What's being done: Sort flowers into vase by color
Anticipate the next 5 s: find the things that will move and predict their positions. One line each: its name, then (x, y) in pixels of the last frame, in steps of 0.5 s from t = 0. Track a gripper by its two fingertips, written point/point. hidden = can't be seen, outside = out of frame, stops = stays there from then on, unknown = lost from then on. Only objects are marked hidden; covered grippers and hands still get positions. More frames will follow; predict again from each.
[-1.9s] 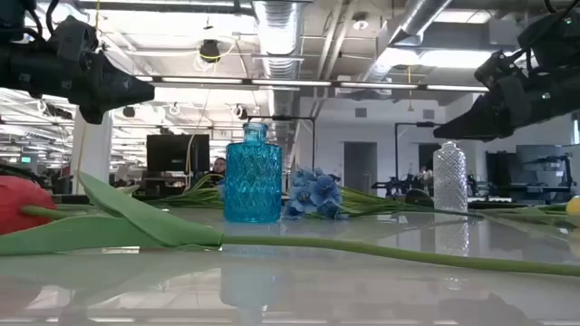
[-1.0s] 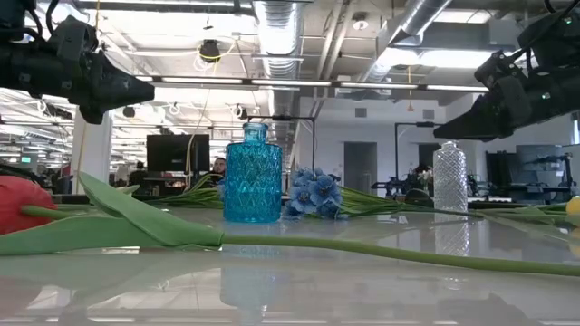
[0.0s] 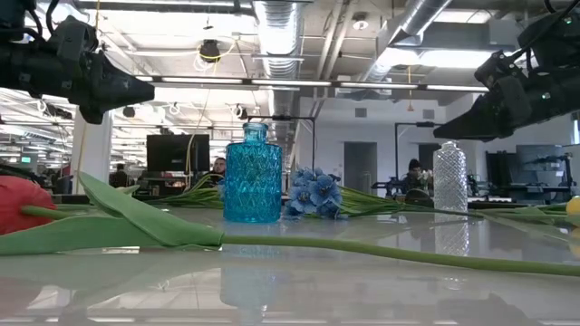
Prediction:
blue flower bunch: (349, 197) (349, 197) (349, 197) (349, 197) (349, 197) (349, 197) (349, 197) hidden hidden (246, 27) (260, 30)
robot's right gripper: (433, 135)/(433, 136) (434, 137)/(436, 138) (424, 57)/(422, 62) (383, 55)/(381, 60) (391, 162)/(388, 163) (406, 194)/(400, 191) (413, 217)/(408, 214) (407, 195)/(407, 195) (292, 36)/(292, 37) (244, 6)/(245, 7) (256, 36)/(256, 37)

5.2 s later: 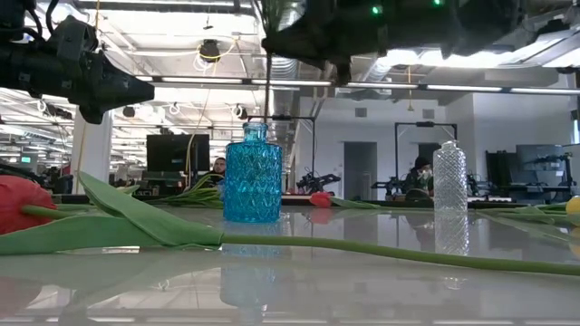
blue flower bunch: (270, 32) (274, 27) (273, 28) (267, 36) (258, 51) (256, 70) (259, 82) stops
robot's left gripper: (153, 95)/(153, 91) (153, 95)/(153, 91) (153, 95)/(153, 91) (153, 95)/(153, 91) (153, 95)/(153, 91) (153, 95)/(153, 91) (153, 95)/(153, 91) (153, 95)/(153, 91) (153, 95)/(153, 91) (153, 94)/(154, 88) (152, 127)/(156, 126)
robot's right gripper: (267, 48)/(267, 49) (270, 36)/(270, 37) (269, 38)/(269, 39) (269, 39)/(269, 40) (249, 65)/(250, 67) (263, 65)/(271, 82) (326, 51)/(330, 78) (329, 49)/(332, 71) (327, 55)/(331, 75) (330, 41)/(333, 61) (348, 66)/(350, 83)

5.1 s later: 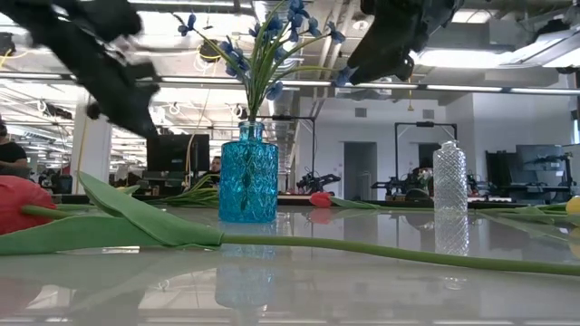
blue flower bunch: (201, 194) (201, 194) (201, 194) (224, 156) (235, 92) (232, 29) hidden hidden hidden hidden hidden
robot's left gripper: (154, 143)/(158, 143) (177, 181)/(179, 183) (164, 199)/(165, 201) (173, 203)/(174, 203) (232, 106)/(233, 106) outside outside outside outside outside (192, 19)/(191, 12)
robot's right gripper: (349, 65)/(351, 82) (365, 51)/(363, 72) (383, 56)/(379, 79) (391, 44)/(386, 70) (396, 45)/(395, 74) outside/(357, 11) outside outside outside outside outside

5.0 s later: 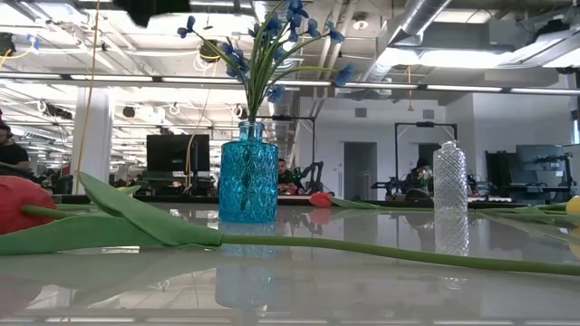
blue flower bunch: (261, 80) (261, 80) (261, 81) (261, 86) (261, 86) (263, 85) (266, 82) (271, 78) stops
blue flower bunch: hidden (234, 16) (244, 30) (244, 41) (244, 44) (239, 55) (232, 62) stops
robot's left gripper: (192, 19)/(191, 12) (191, 105)/(194, 101) (189, 114)/(191, 110) (188, 118)/(190, 114) stops
robot's right gripper: outside outside (234, 22)/(236, 24) (236, 43)/(238, 44) (235, 53)/(237, 55) (238, 79)/(245, 83) (243, 92)/(258, 104) (370, 112)/(364, 122) outside/(550, 159) outside/(557, 198) outside/(567, 229)

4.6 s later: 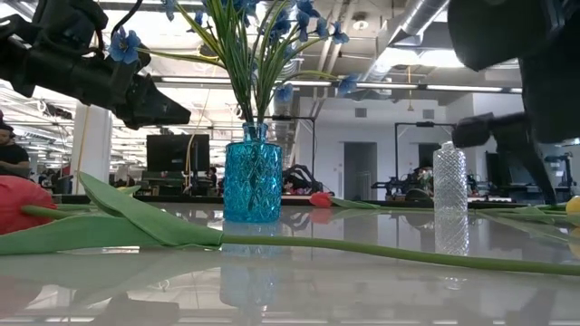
yellow tulip: (542, 214) (542, 214) (518, 175) hidden hidden hidden hidden hidden (255, 31) (254, 51) (254, 60)
robot's right gripper: outside/(560, 205) outside/(576, 230) (483, 181)/(479, 180) outside outside outside outside outside outside outside (270, 11)/(276, 24)

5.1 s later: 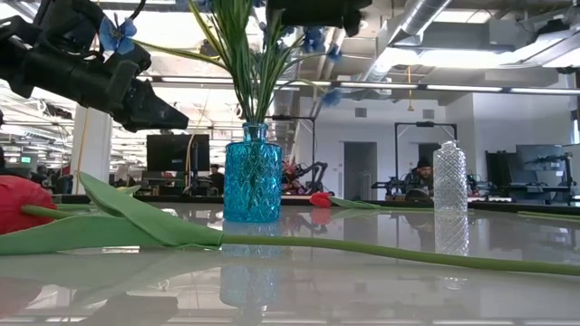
green-stemmed tulip: (71, 207) (71, 207) (71, 207) (71, 207) (70, 206) (69, 204) (68, 202) (68, 188) (93, 53) (100, 54) (154, 26)
robot's left gripper: (186, 124)/(187, 121) (185, 127)/(186, 124) (170, 112)/(171, 105) (86, 123)/(88, 109) outside outside outside outside outside outside (61, 51)/(61, 50)
robot's right gripper: (274, 5)/(282, 22) (312, 9)/(315, 34) (365, 9)/(356, 41) (393, 7)/(364, 37) (406, 46)/(372, 65) (428, 34)/(384, 58) (426, 32)/(383, 56) (425, 32)/(383, 56) outside/(383, 30) outside outside

